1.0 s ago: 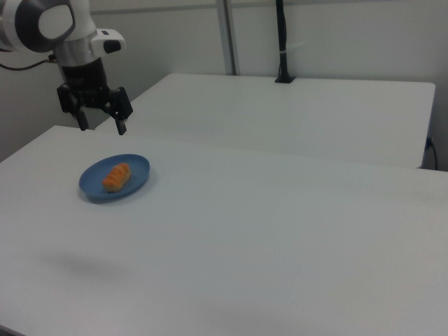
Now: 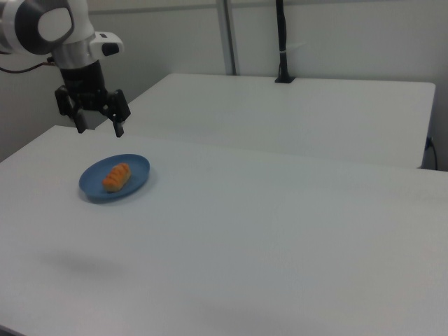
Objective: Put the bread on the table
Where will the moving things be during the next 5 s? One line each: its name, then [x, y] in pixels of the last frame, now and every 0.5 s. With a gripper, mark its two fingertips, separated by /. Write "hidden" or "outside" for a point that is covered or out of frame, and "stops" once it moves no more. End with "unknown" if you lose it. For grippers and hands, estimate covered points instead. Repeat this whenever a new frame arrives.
golden bread roll: [117, 177] [117, 177] [117, 177] [117, 177] [117, 177] [117, 177] [117, 177] [117, 176] [117, 174] [111, 159] [93, 119]
gripper: [119, 135]/[84, 131] [116, 140]/[81, 137] [112, 132]/[81, 128] [124, 144]/[96, 139] [123, 161]/[97, 156] [126, 171]/[101, 167] [129, 179]/[104, 176] [126, 180]/[106, 178] [121, 181]/[113, 180] [115, 164]/[108, 163] [99, 124]/[90, 123]

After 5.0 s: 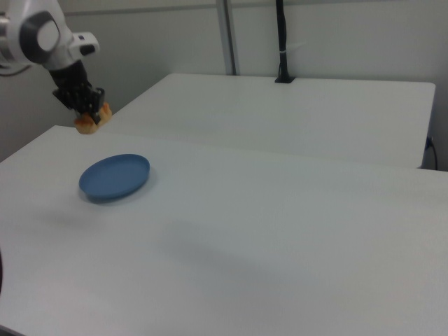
golden bread roll: [93, 118] [106, 153] [119, 188] [140, 226] [163, 260] [167, 267] [170, 273] stops
gripper: [98, 123]/[90, 122] [89, 124]/[79, 123] [116, 177]/[105, 175] [144, 235]/[133, 233] [170, 268]/[159, 266] [180, 278]/[160, 274] [184, 237]/[150, 228] [161, 157]/[133, 145] [117, 127]/[86, 117] [125, 127]/[94, 121] [131, 128]/[98, 123]

